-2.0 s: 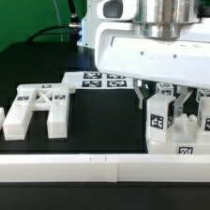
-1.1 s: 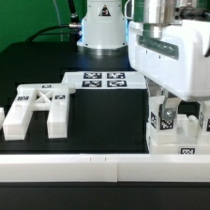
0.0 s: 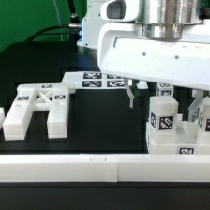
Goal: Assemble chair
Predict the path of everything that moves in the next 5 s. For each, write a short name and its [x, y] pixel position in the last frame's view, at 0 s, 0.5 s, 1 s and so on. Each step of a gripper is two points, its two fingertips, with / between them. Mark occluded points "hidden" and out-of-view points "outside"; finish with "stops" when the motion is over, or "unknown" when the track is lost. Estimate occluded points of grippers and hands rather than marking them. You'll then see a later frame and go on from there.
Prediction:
white chair leg: [163, 119] [163, 119] [162, 119] [162, 118] [157, 120] [162, 121] stops
white chair leg: [207, 121] [206, 121] [205, 122] [205, 122] [205, 125] [208, 121] stops
gripper: [141, 110]/[185, 118] [138, 112]/[186, 116] [142, 113]/[180, 114] [151, 113]/[172, 114] [148, 114]/[169, 117] [154, 113]/[171, 118] [156, 112]/[167, 118] [154, 110]/[170, 120] [145, 108]/[184, 120] [141, 110]/[188, 118] [139, 112]/[187, 116]

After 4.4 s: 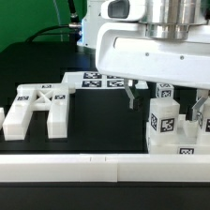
gripper: [141, 110]/[187, 118] [139, 112]/[187, 116] [137, 114]/[182, 114] [149, 114]/[169, 114] [149, 113]/[171, 116] [155, 113]/[171, 118] [158, 112]/[169, 119] [147, 108]/[177, 121] [139, 110]/[183, 120] [138, 112]/[186, 118] [136, 114]/[183, 116]

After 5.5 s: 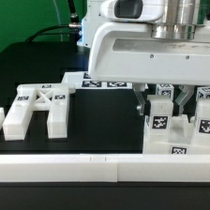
white chair leg: [160, 119] [155, 119] [150, 118] [149, 120] [149, 120] [149, 120] [149, 120] [149, 120] [149, 120] [146, 120] [145, 119]
white chair seat: [178, 137] [176, 138] [172, 138] [172, 138] [172, 138] [172, 138] [172, 138] [172, 138] [172, 138] [169, 138] [169, 137]
white chair leg: [204, 122] [202, 126] [199, 127] [198, 126] [198, 126] [198, 126] [198, 126] [198, 126] [198, 126] [195, 124] [194, 125]
gripper: [149, 114]/[171, 115] [145, 113]/[166, 116] [140, 113]/[160, 117] [136, 108]/[163, 114] [129, 98]/[175, 105] [135, 92]/[180, 98] [129, 103]/[171, 110] [125, 120]/[166, 128] [124, 129]/[161, 137] [133, 131]/[152, 135] [137, 122]/[155, 126]

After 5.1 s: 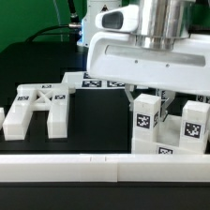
white chair leg: [146, 118] [146, 118] [146, 118] [146, 118] [146, 118] [145, 118] [148, 110] [149, 89] [138, 86] [129, 91] [115, 109]
white chair seat: [169, 137] [169, 137] [169, 137] [169, 137] [169, 137] [168, 136] [169, 129] [169, 108] [159, 102] [150, 100] [137, 109]
white chair leg: [195, 126] [195, 126] [195, 126] [195, 126] [195, 126] [194, 125] [197, 118] [200, 96] [190, 93] [180, 98] [163, 115]
gripper: [139, 114]/[156, 117] [140, 97]/[155, 99] [126, 100]/[167, 107] [120, 119]/[161, 127] [120, 130]/[157, 139] [136, 134]/[141, 135] [138, 127]/[141, 128] [136, 92]/[139, 93] [130, 89]/[132, 90] [118, 89]/[120, 90] [105, 96]/[107, 96]

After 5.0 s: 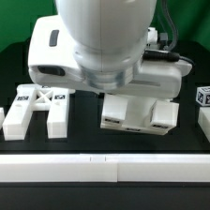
white chair leg: [115, 109] [116, 108] [117, 109] [117, 111] [110, 117] [112, 113] [113, 110] stops
white chair seat: [137, 109] [138, 106] [138, 102] [139, 97] [136, 99] [140, 97] [143, 95] stops
white chair leg: [163, 115] [164, 109] [163, 109] [159, 112] [149, 123] [142, 123] [138, 122] stops
gripper: [105, 96]/[107, 96] [103, 97]/[106, 97] [103, 95]/[105, 95] [107, 89]/[109, 88] [103, 92]/[109, 92] [88, 92]/[121, 92] [79, 92]/[116, 91] [65, 98]/[105, 98] [59, 97]/[99, 98] [41, 100]/[81, 99] [36, 103]/[76, 101]

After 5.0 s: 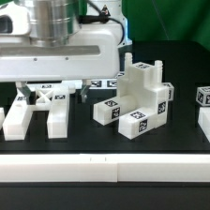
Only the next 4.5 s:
white chair back: [40, 109] [40, 109] [40, 109] [40, 109] [40, 109] [40, 109] [39, 110] [39, 109] [41, 92] [43, 75]
gripper: [36, 103]/[76, 101] [28, 106]/[68, 106] [32, 112]/[71, 109] [36, 114]/[74, 111] [38, 121]/[75, 118] [39, 123]/[75, 120] [47, 122]/[70, 121] [50, 121]/[66, 120] [53, 103]/[70, 101] [56, 87]/[74, 85]

